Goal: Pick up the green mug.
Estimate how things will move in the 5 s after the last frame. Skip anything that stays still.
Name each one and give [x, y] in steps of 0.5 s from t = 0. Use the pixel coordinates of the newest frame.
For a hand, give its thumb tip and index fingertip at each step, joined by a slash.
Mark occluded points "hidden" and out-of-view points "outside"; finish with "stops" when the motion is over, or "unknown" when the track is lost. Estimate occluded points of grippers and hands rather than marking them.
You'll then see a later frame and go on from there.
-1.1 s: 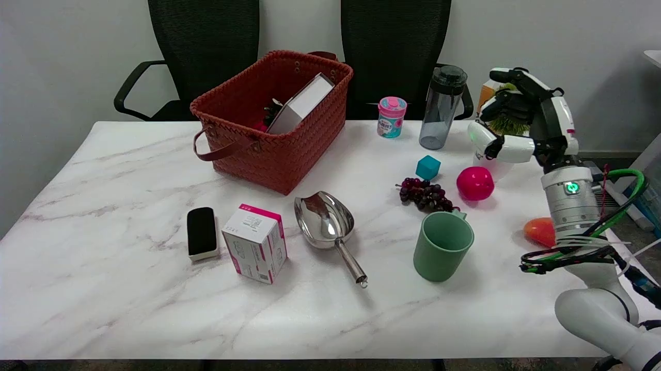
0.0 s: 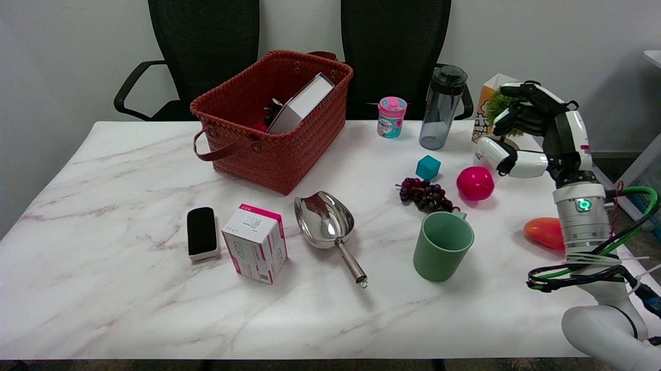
five-fingered robot hand: [480, 141]/[501, 88] [476, 145]/[497, 87] [471, 148]/[493, 87] [492, 148]/[519, 89] [522, 149]/[555, 98] [555, 153]/[593, 110] [541, 168]/[577, 124] [503, 211]/[569, 135] [470, 249]/[554, 166] [449, 269]/[537, 191] [435, 275]/[530, 204]

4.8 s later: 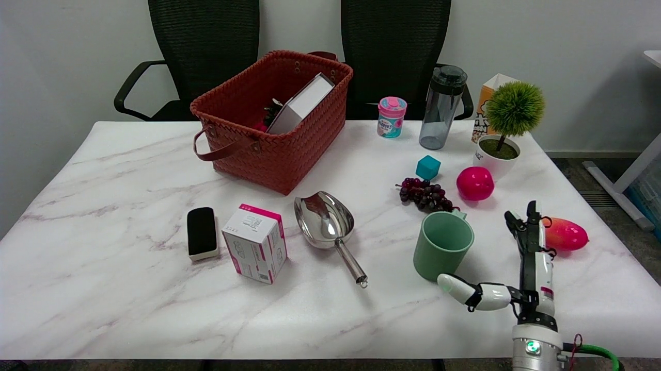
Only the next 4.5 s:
green mug: [443, 246] [443, 246] [443, 246] [443, 246] [443, 246] [446, 242] [448, 240] [450, 238] [454, 233] [470, 207]
five-fingered robot hand: [440, 278]/[532, 203] [427, 270]/[527, 206] [411, 258]/[515, 203] [408, 256]/[510, 207] [404, 251]/[500, 209] [411, 244]/[494, 205] [414, 243]/[482, 207] [417, 241]/[472, 208] [418, 236]/[475, 203] [428, 208]/[495, 179]

